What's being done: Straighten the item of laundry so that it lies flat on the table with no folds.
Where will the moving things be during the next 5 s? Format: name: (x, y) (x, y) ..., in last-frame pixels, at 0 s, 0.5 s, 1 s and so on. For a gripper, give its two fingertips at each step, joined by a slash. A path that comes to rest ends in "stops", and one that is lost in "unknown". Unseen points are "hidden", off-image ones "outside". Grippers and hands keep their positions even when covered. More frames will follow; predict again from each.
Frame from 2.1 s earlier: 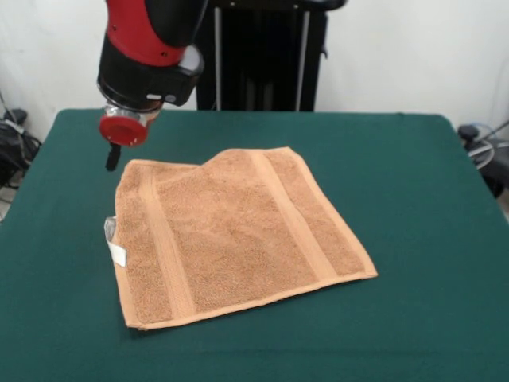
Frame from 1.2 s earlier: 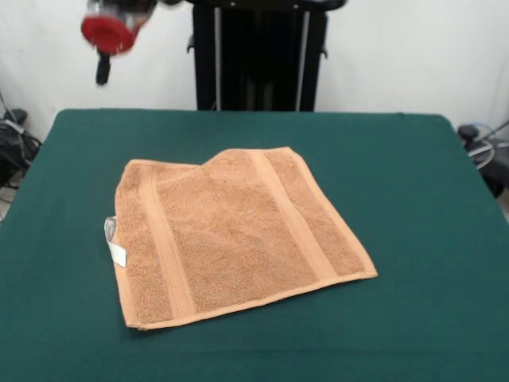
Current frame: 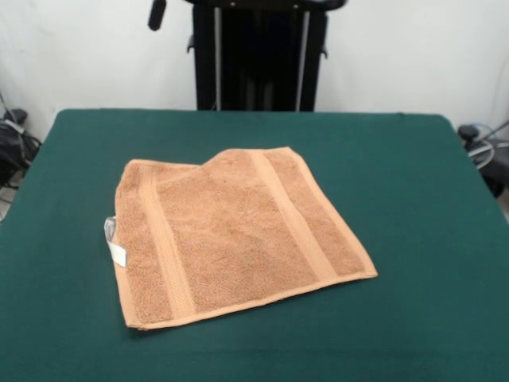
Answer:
gripper: (152, 26)/(155, 4) (163, 49)/(165, 26) (165, 83)/(165, 60) (169, 114)/(169, 91) (175, 143)/(173, 120) (176, 167)/(174, 145) (177, 180)/(174, 158) (180, 183)/(177, 161) (184, 185)/(181, 164) (187, 194)/(183, 173) (172, 198)/(170, 178)

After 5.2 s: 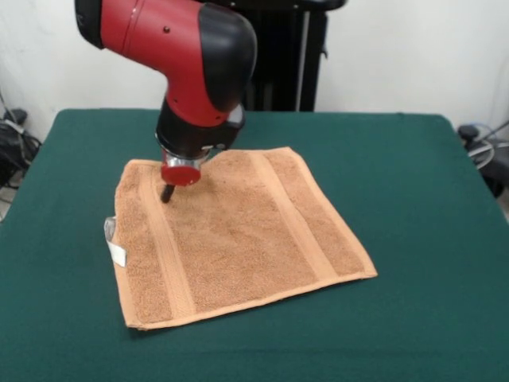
orange towel: (228, 233) (228, 233) (228, 233) (227, 233) (227, 233) (226, 233) (226, 233) (225, 233) (223, 232) (220, 231) (218, 230)
gripper: (165, 197)/(164, 176) (161, 195)/(160, 175) (166, 198)/(164, 177) (164, 208)/(162, 188) (157, 206)/(156, 186) (143, 196)/(143, 177) (142, 194)/(143, 175) (143, 197)/(143, 177) (139, 197)/(140, 178) (134, 197)/(135, 178) (131, 195)/(132, 176)

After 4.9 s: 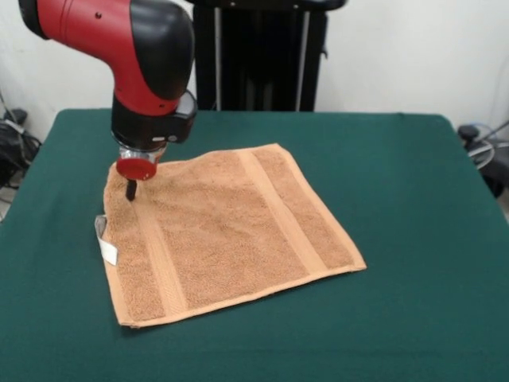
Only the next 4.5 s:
gripper: (131, 195)/(132, 176) (130, 194)/(130, 175) (128, 192)/(129, 173) (128, 192)/(128, 173) (153, 199)/(151, 179) (172, 203)/(169, 184) (186, 207)/(182, 187) (199, 208)/(194, 188) (200, 207)/(196, 187) (213, 208)/(208, 188)

